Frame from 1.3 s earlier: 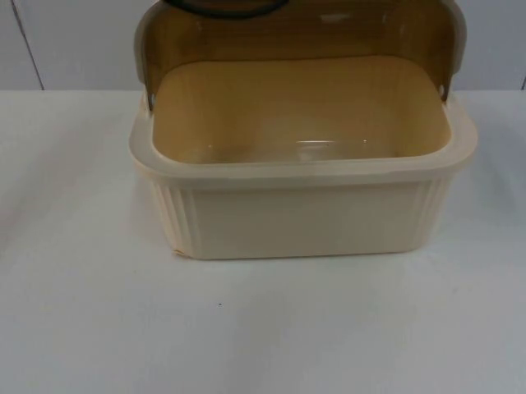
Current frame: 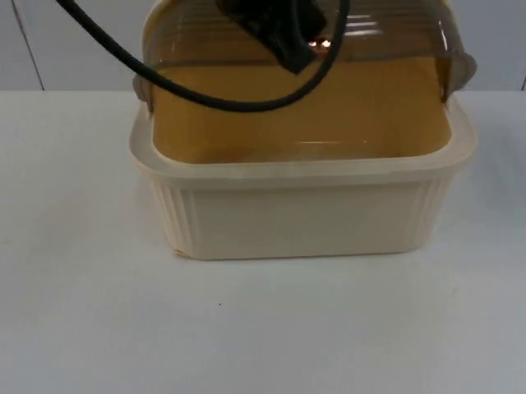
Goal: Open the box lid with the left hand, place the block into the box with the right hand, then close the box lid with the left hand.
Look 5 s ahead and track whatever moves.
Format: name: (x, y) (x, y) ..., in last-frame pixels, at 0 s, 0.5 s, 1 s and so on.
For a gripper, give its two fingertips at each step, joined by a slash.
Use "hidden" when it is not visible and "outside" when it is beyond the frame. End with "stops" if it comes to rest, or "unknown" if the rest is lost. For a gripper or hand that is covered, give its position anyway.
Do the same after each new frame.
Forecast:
translucent brown ribbed box lid: (302, 26) (302, 81) stops
left gripper: (302, 65)/(317, 30) (287, 171)/(311, 137) outside outside outside outside outside outside outside outside outside

